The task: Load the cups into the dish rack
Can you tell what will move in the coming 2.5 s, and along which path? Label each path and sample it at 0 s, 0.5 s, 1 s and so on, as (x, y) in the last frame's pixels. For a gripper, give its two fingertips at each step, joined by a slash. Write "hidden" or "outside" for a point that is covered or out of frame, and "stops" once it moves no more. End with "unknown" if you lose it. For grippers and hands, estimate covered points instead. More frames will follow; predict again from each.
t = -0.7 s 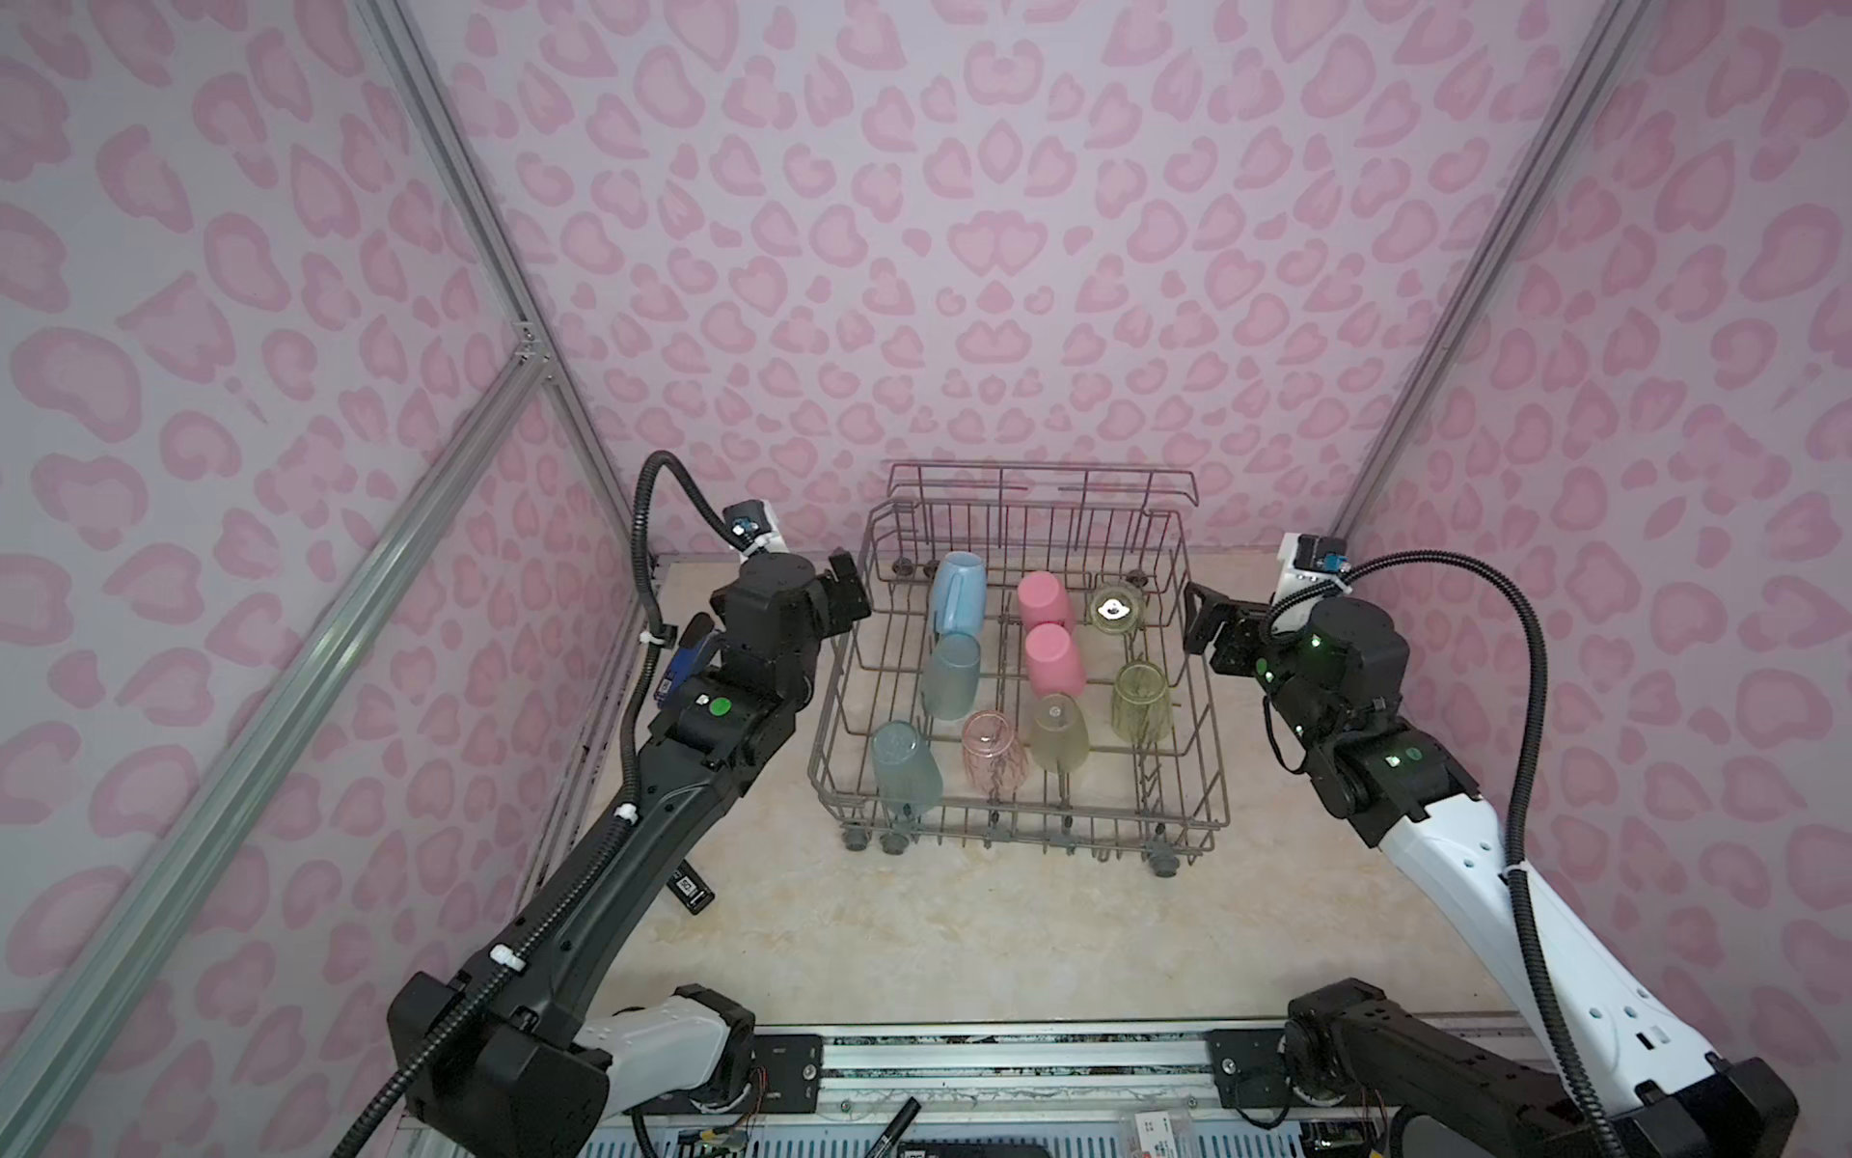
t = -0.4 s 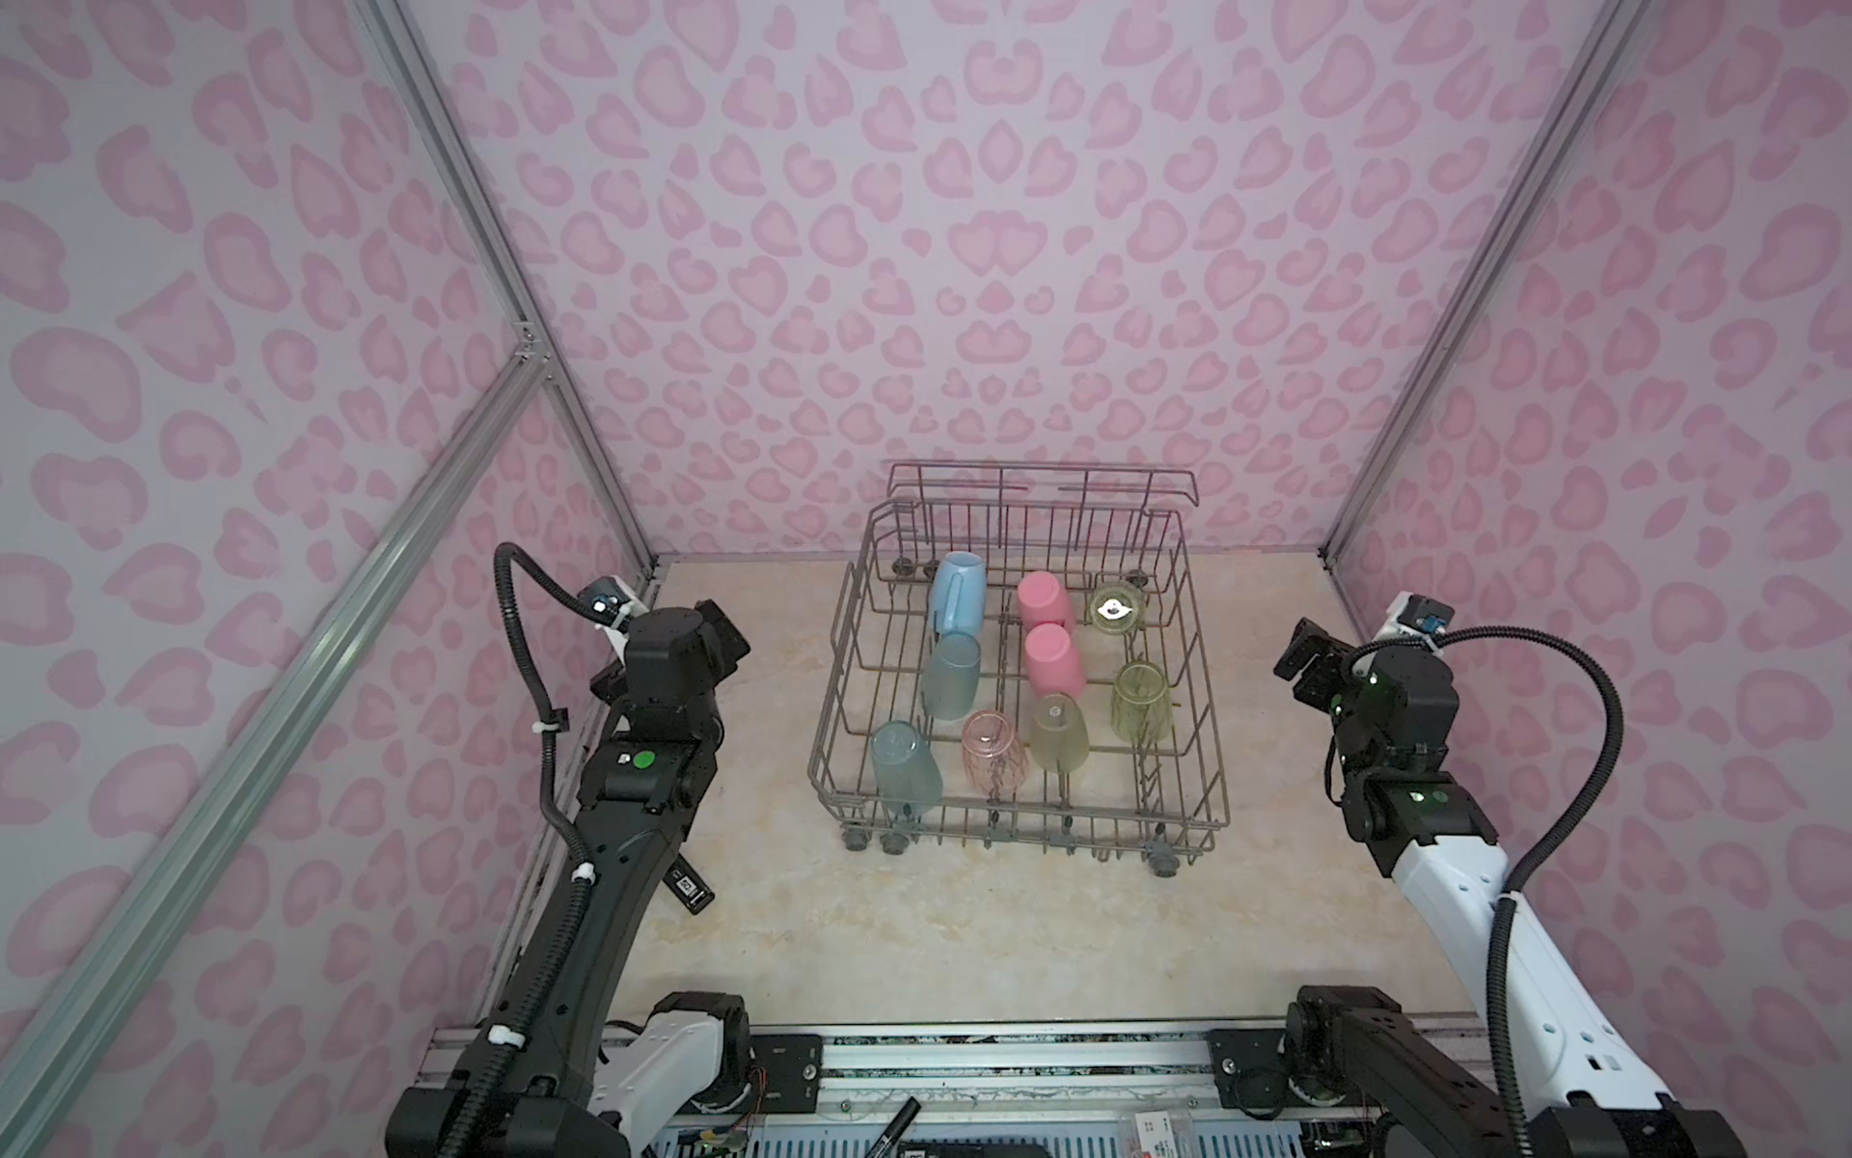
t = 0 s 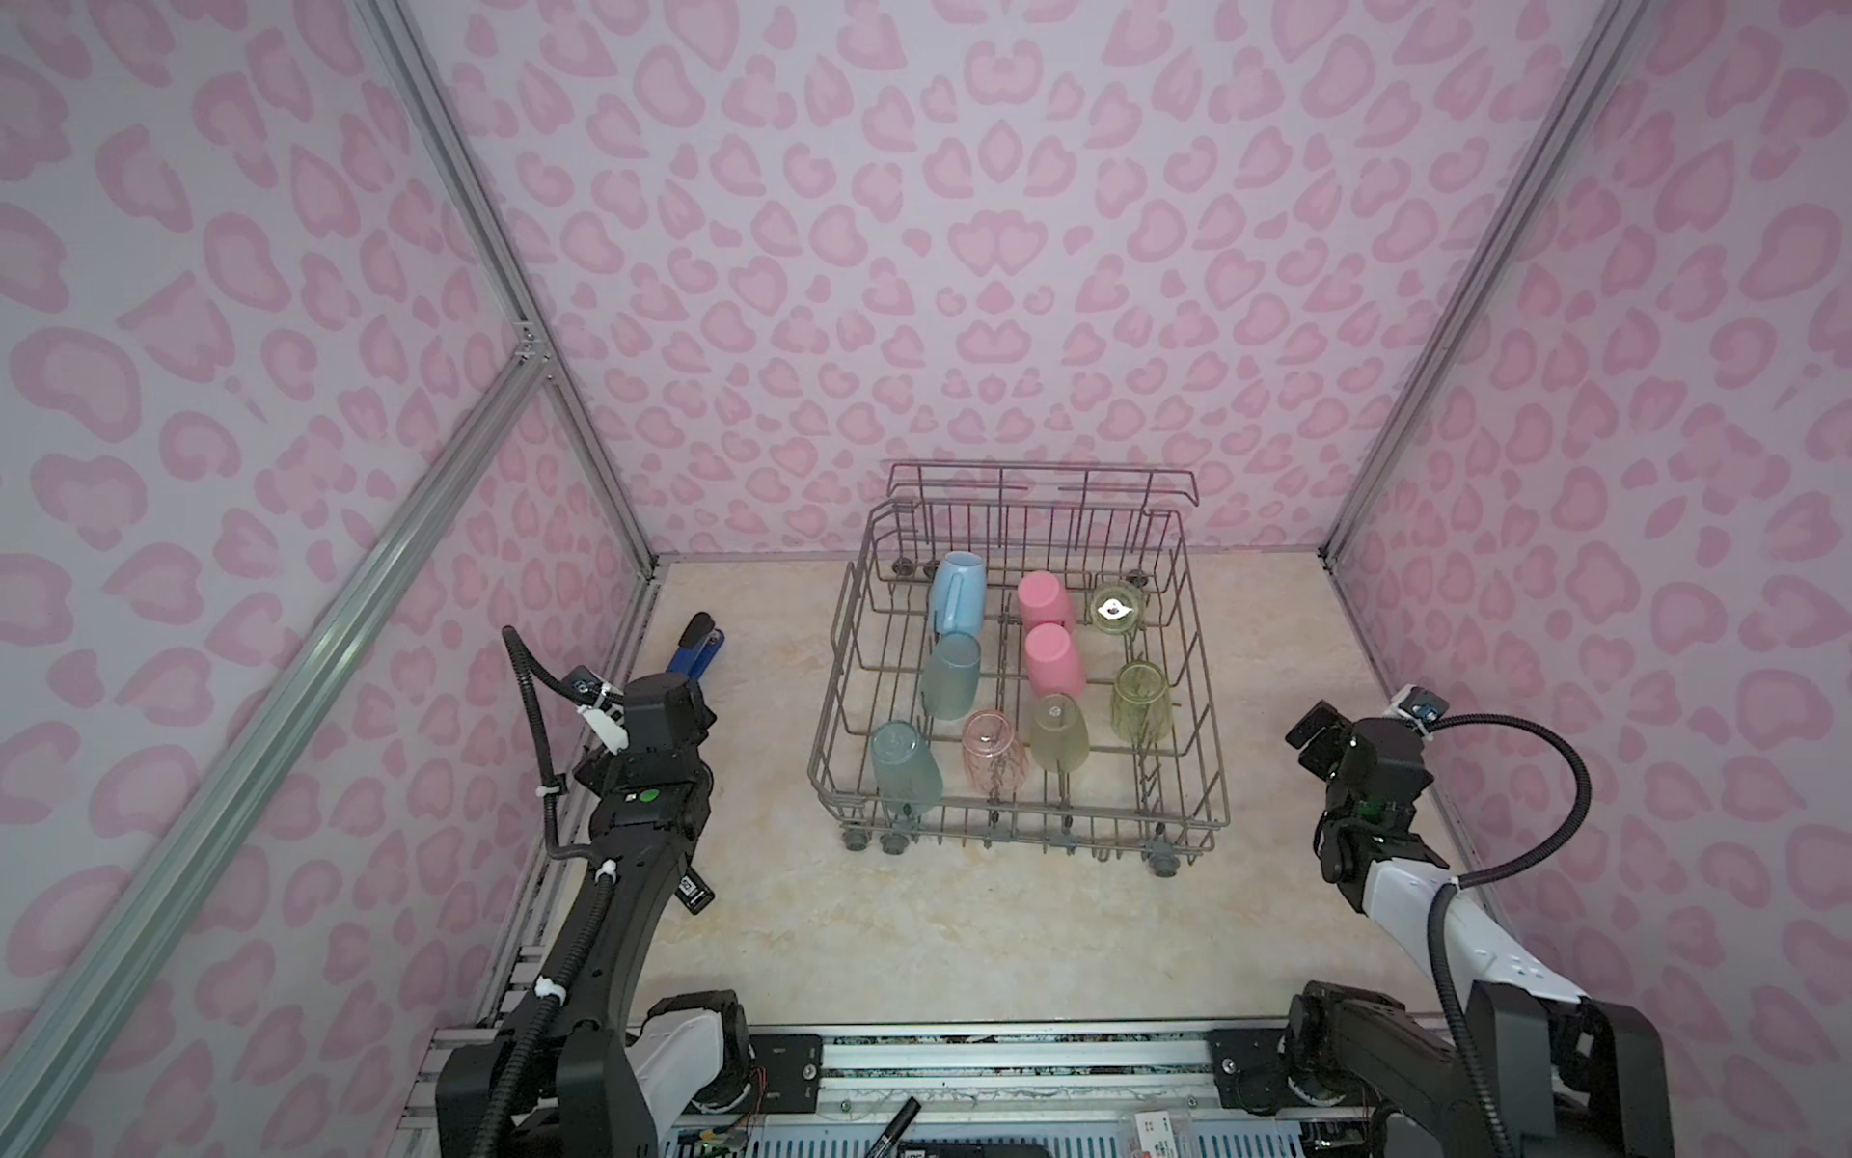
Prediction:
robot's left gripper: (600, 751)/(663, 695) (666, 746)/(734, 713) (684, 724)/(754, 703) stops
robot's right gripper: (1321, 707)/(1389, 752) (1270, 707)/(1344, 735) (1257, 706)/(1333, 728) (1234, 701)/(1310, 714) stops

